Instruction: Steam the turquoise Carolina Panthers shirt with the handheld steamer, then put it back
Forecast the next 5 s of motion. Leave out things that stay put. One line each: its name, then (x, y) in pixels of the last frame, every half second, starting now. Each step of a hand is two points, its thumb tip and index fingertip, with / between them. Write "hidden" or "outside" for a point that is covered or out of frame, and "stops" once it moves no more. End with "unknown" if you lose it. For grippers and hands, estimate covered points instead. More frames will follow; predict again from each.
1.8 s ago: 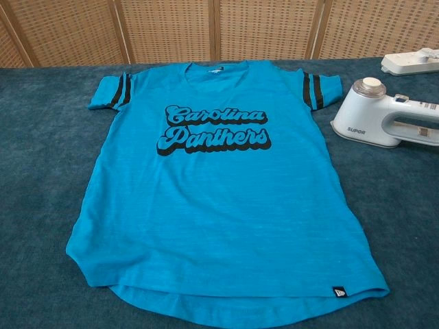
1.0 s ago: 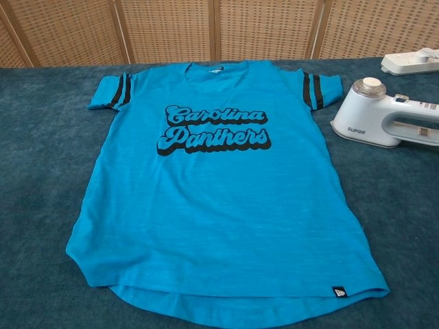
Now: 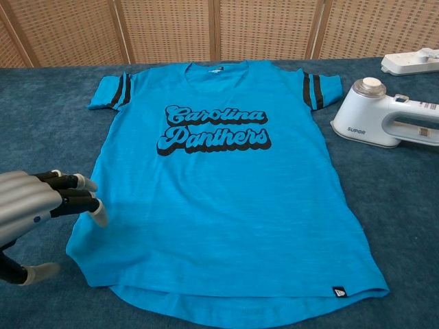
left robot hand: (58, 268)/(104, 223) (74, 267)/(120, 226) (91, 262)/(123, 239) (112, 237)/(129, 237) (99, 245)/(118, 245) (90, 252)/(109, 251) (93, 252)/(112, 253) (96, 252)/(115, 253) (99, 252)/(117, 253) stops
right robot hand: outside outside outside outside outside outside (403, 100)/(397, 36) (398, 108)/(398, 38) (401, 120)/(399, 54) (403, 123)/(399, 61) (410, 114)/(406, 57)

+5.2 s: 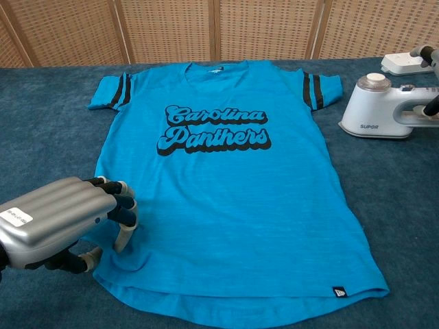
white handheld steamer: (394, 108) (393, 108) (393, 108) (391, 108) (377, 107) (360, 94) (324, 101) (282, 132) (253, 147) (252, 147) (270, 145)
left robot hand: (101, 250)/(117, 251) (101, 250)/(118, 251) (101, 250)/(117, 251) (100, 251)/(117, 252) (100, 252)/(117, 254) (100, 254)/(117, 255) (98, 254)/(115, 256) (101, 255)/(117, 256) (103, 256)/(118, 257) (104, 256)/(119, 258) (108, 256)/(122, 259)
right robot hand: (414, 109)/(411, 54) (409, 111)/(407, 78) (405, 114)/(403, 88) (402, 113)/(402, 88) (389, 110)/(392, 84) (372, 98)/(377, 71) (338, 104)/(340, 77) (297, 134)/(298, 106) (268, 147)/(269, 121) (266, 150)/(268, 123) (285, 145)/(288, 119)

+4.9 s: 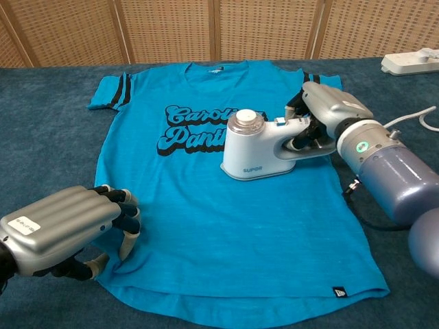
white handheld steamer: (270, 145) (267, 145) (243, 149) (254, 147) (277, 135) (271, 124) (269, 119) (268, 129) (267, 143) (270, 153) (270, 149)
right robot hand: (286, 145)/(289, 119) (283, 146)/(285, 121) (259, 151)/(259, 125) (271, 148)/(272, 122) (294, 136)/(296, 111) (287, 123)/(290, 98) (285, 120)/(287, 95) (284, 133)/(285, 107) (283, 146)/(284, 120) (286, 155)/(286, 128) (285, 150)/(286, 123)

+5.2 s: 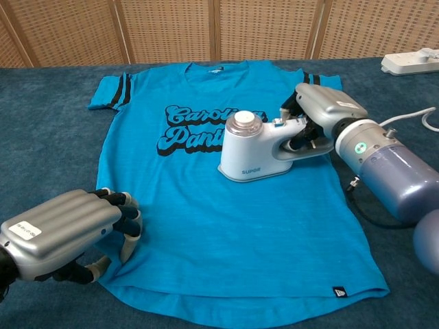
white handheld steamer: (268, 145) (266, 129) (269, 123) (266, 129) (261, 143) (264, 164) (279, 167) (313, 141) (338, 100) (375, 93) (404, 106)
left robot hand: (108, 258)/(123, 261) (109, 257)/(123, 260) (109, 258)/(123, 260) (109, 258)/(123, 260) (112, 257)/(126, 261) (113, 258)/(126, 262) (113, 259)/(126, 262) (109, 260)/(123, 262) (88, 259)/(108, 256) (67, 250)/(86, 237) (48, 234)/(63, 214)
right robot hand: (283, 145)/(284, 119) (281, 125)/(281, 99) (285, 123)/(285, 98) (281, 132)/(279, 107) (277, 148)/(273, 123) (279, 168)/(274, 139) (293, 167)/(290, 138) (327, 140)/(324, 110) (351, 100)/(354, 69) (389, 93)/(395, 63) (419, 107)/(425, 78)

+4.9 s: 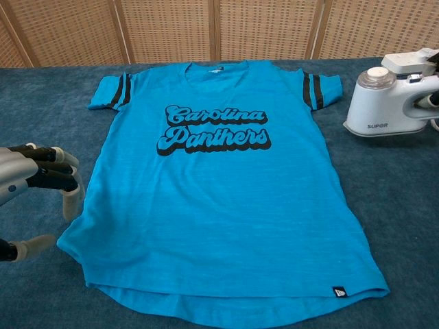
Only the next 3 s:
white handheld steamer: (403, 102) (405, 121) (414, 127) (418, 131) stops
left robot hand: (54, 239)/(69, 219) (25, 214)/(38, 191) (14, 208)/(27, 184) (5, 204)/(15, 178) (0, 199)/(0, 167) outside outside
right robot hand: (418, 103)/(425, 73) (420, 123)/(424, 96) (429, 130)/(422, 90) (438, 134)/(433, 91) outside outside outside

